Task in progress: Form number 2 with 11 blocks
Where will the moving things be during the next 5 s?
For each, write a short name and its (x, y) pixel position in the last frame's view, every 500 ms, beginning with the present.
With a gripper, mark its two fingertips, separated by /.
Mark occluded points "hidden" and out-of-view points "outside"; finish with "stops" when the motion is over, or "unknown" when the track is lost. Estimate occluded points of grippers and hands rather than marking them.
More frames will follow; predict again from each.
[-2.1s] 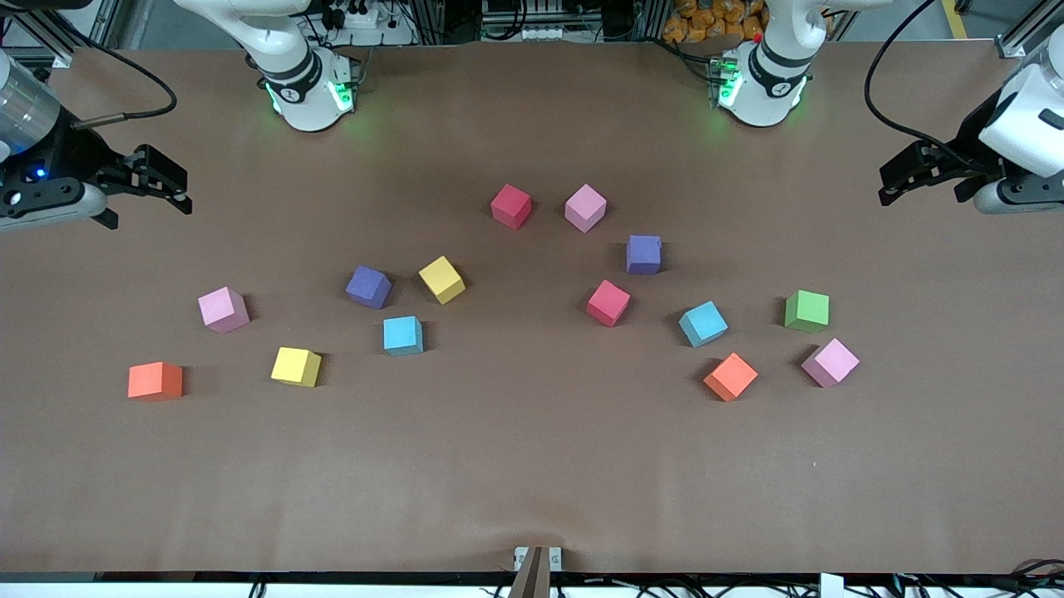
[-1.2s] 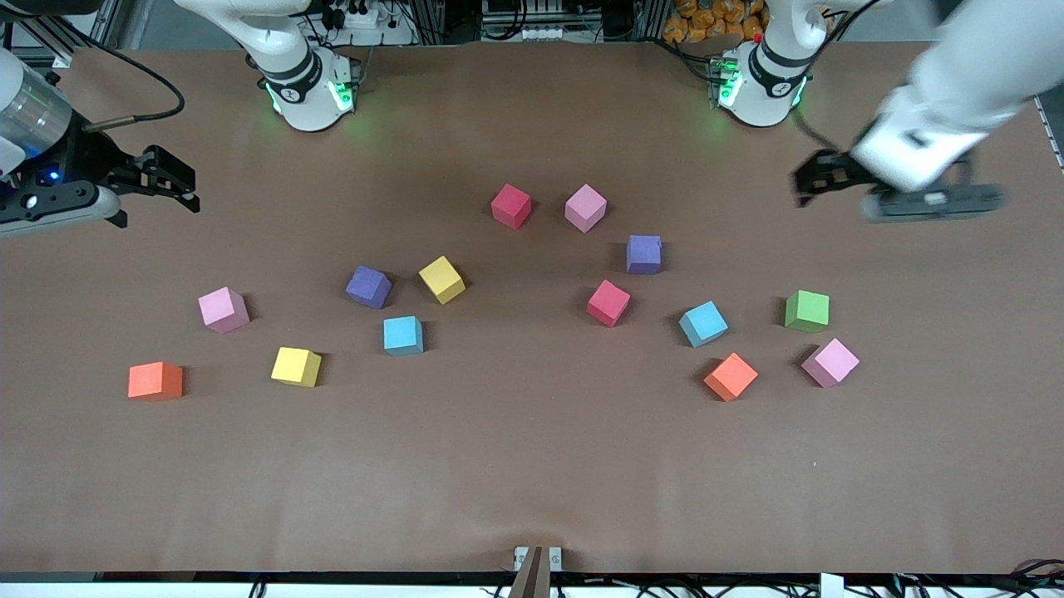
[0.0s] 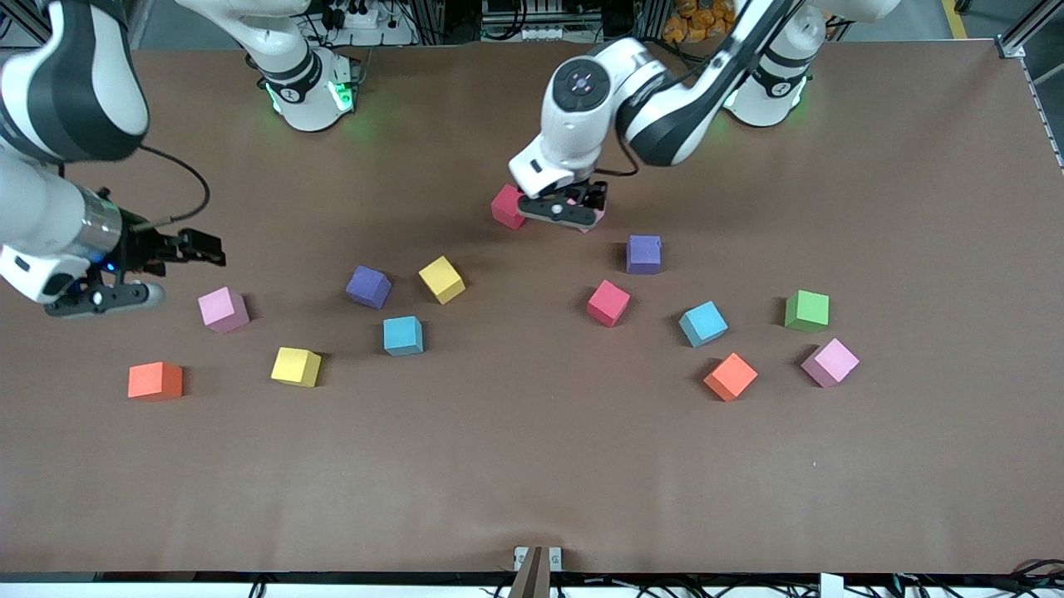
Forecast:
red cube: (510, 206) (510, 206) (510, 206) (510, 206) (510, 206) (510, 206) (512, 204) (514, 190) (515, 164) (520, 161) (525, 165)
robot's left gripper: (536, 202)/(582, 212) (500, 200)/(542, 213) (490, 201)/(528, 218) (489, 197)/(526, 212) (488, 202)/(524, 215) (494, 206)/(519, 213) (495, 209)/(521, 211) (498, 193)/(524, 190) (501, 169)/(525, 163) (504, 166)/(529, 163) (510, 167)/(534, 164)
robot's right gripper: (167, 270)/(222, 260) (192, 295)/(243, 287) (209, 311)/(257, 304) (220, 320)/(267, 313) (251, 316)/(298, 309) (300, 305)/(345, 303) (329, 288)/(371, 290) (333, 279)/(373, 289) (341, 278)/(379, 290) (354, 275)/(392, 286) (357, 276)/(392, 286)

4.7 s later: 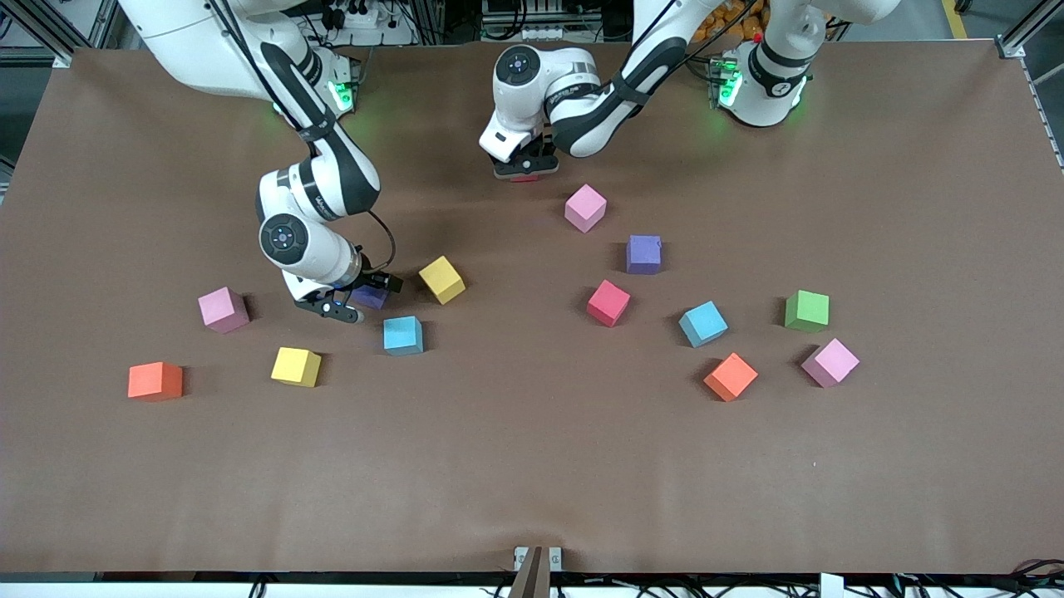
purple cube: (369, 289) (371, 291) (369, 288) (373, 276) (389, 251) (415, 230) (439, 206) (453, 197) (466, 186) (481, 175) (488, 173)
robot's left gripper: (509, 167)/(534, 164) (510, 169)/(535, 166) (513, 181)/(538, 179) (507, 180)/(541, 178) (516, 204)/(557, 199) (547, 252)/(585, 234) (558, 251)/(586, 222) (568, 245)/(595, 215) (570, 237)/(596, 207) (571, 235)/(597, 204) (573, 223)/(598, 191)
robot's right gripper: (354, 275)/(393, 286) (363, 278)/(387, 285) (362, 280)/(385, 287) (361, 264)/(384, 267) (378, 241)/(403, 238) (398, 229)/(422, 220) (419, 212)/(436, 195) (428, 211)/(436, 189) (452, 191)/(455, 170) (466, 185)/(467, 165) (476, 184)/(476, 164)

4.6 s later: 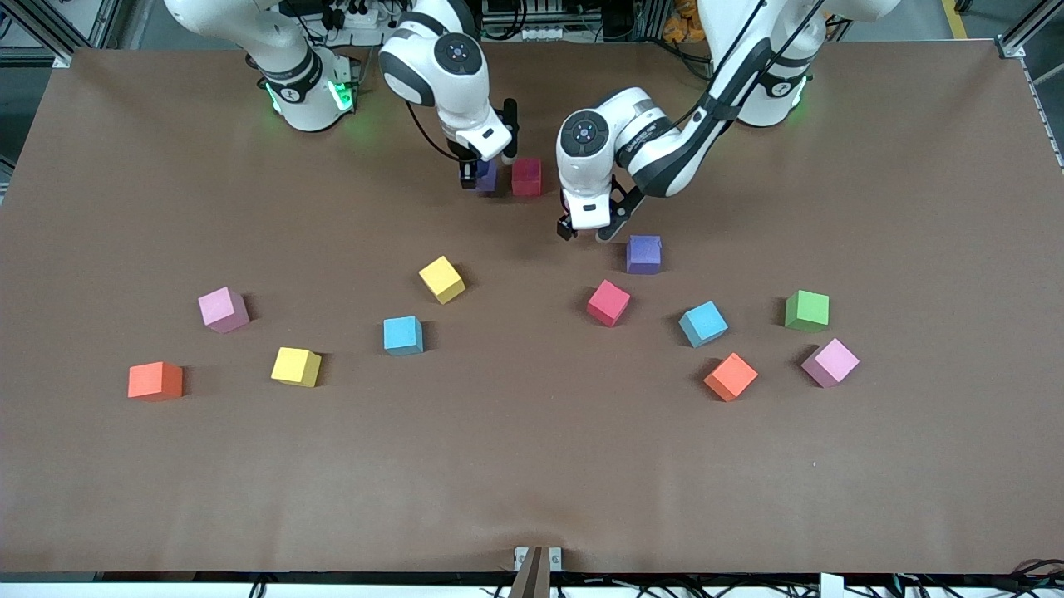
pink cube: hidden hidden hidden (585, 207) (584, 206) (578, 203) (574, 202) (574, 201) (569, 198) (559, 187) (557, 180)
robot's left gripper: (573, 233)/(599, 201) (573, 219)/(598, 187) (577, 213)/(602, 182) (574, 215)/(599, 184) (577, 212)/(594, 189) (571, 209)/(583, 187) (571, 209)/(578, 184) (573, 213)/(576, 187) (569, 212)/(569, 186) (560, 200)/(559, 174) (557, 186)/(556, 161)
robot's right gripper: (469, 185)/(470, 164) (478, 184)/(478, 164) (484, 182)/(485, 162) (486, 183)/(487, 163) (486, 184)/(487, 164) (486, 189)/(486, 169) (489, 189)/(488, 169) (490, 195)/(490, 160) (490, 199)/(490, 163) (467, 213)/(473, 176) (415, 262)/(435, 225)

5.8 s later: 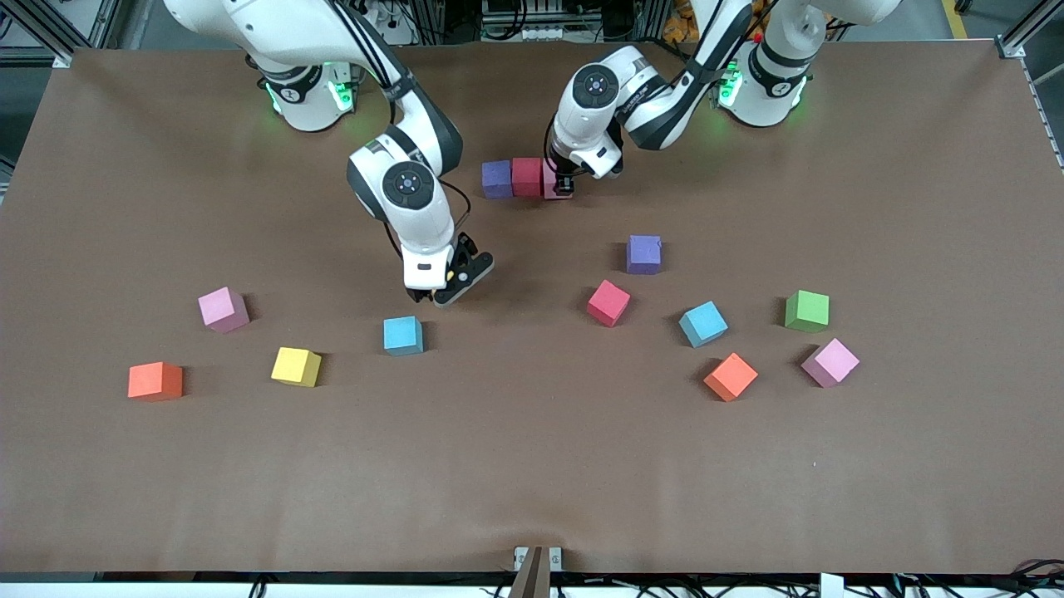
yellow cube: (441, 279) (441, 279) (441, 279) (445, 277) (468, 269) (498, 255) (525, 233) (542, 219) (554, 212) stops
robot's left gripper: (557, 190)/(556, 166) (555, 191)/(554, 167) (554, 189)/(553, 164) (553, 191)/(554, 155) (551, 190)/(553, 154) (554, 187)/(557, 150) (572, 189)/(578, 150) (618, 225)/(633, 187) (639, 244)/(669, 214) (627, 246)/(663, 224) (625, 253)/(662, 232)
robot's right gripper: (430, 297)/(463, 269) (431, 300)/(464, 273) (428, 296)/(460, 270) (435, 293)/(456, 276) (459, 282)/(480, 269) (484, 261)/(508, 253) (510, 238)/(534, 233) (538, 221)/(561, 216) stops

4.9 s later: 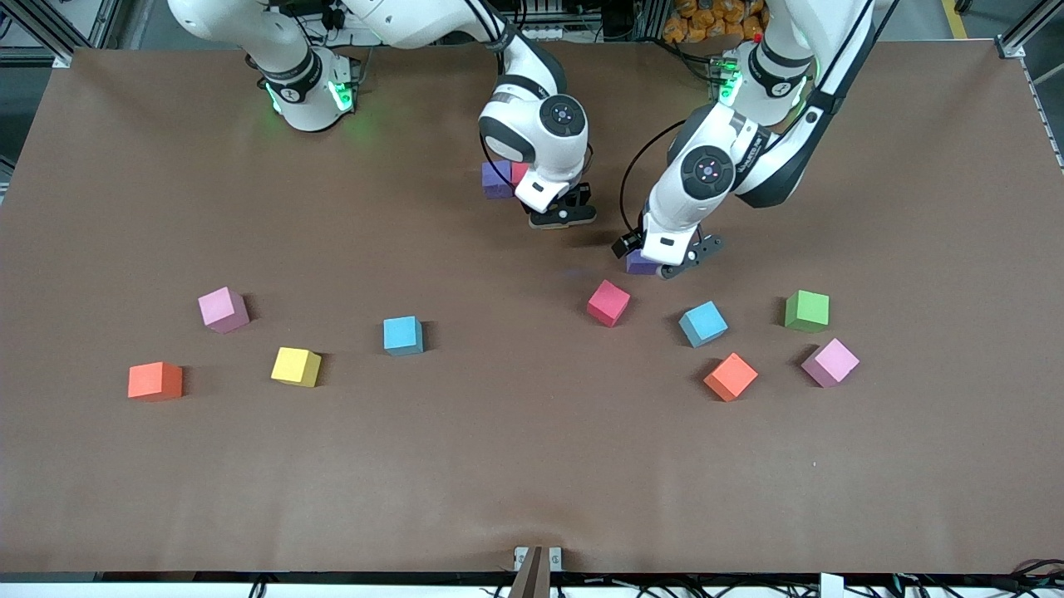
robot's left gripper: (624, 252)/(660, 231) (623, 255)/(661, 239) (621, 255)/(661, 243) (620, 253)/(662, 247) (622, 256)/(664, 253) (622, 258)/(662, 257) (625, 258)/(658, 258) (628, 259)/(657, 259) (621, 262)/(645, 263) (578, 252)/(603, 252) (562, 249)/(587, 246)
robot's right gripper: (541, 215)/(564, 212) (542, 215)/(566, 213) (543, 213)/(567, 212) (545, 210)/(568, 208) (545, 210)/(568, 208) (532, 207)/(571, 204) (535, 211)/(577, 209) (508, 239)/(552, 239) (437, 300)/(483, 299) (384, 334)/(430, 330) (383, 327)/(428, 323)

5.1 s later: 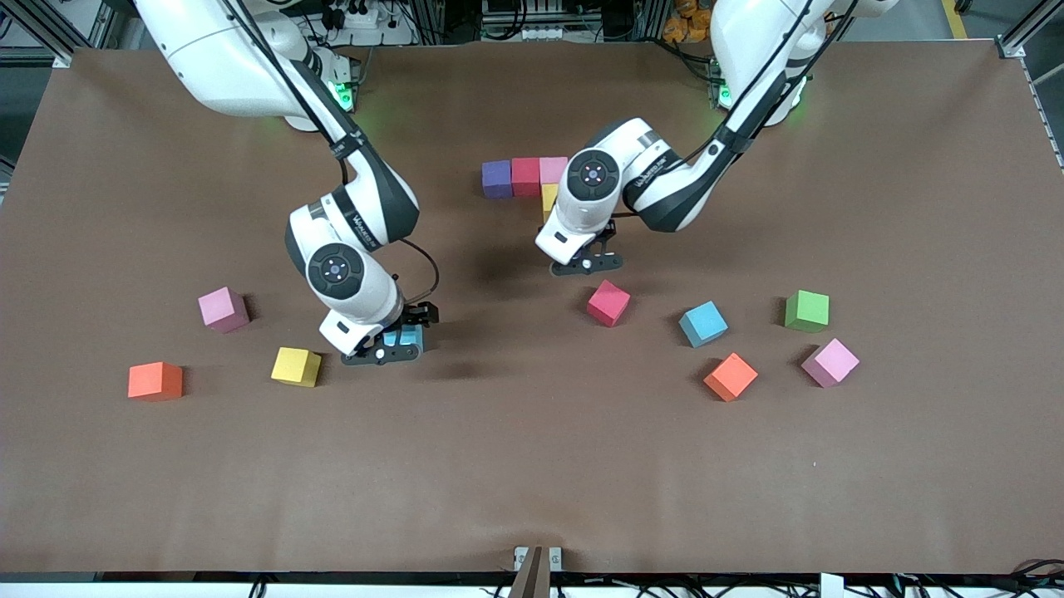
robot's left gripper: (559, 247)/(585, 243) (554, 240)/(579, 237) (548, 239)/(574, 237) (547, 239)/(573, 236) (544, 236)/(571, 234) (539, 237)/(580, 233) (536, 240)/(577, 236) (544, 249)/(588, 244) (584, 274)/(628, 263) (602, 288)/(637, 261) (597, 299)/(627, 268)

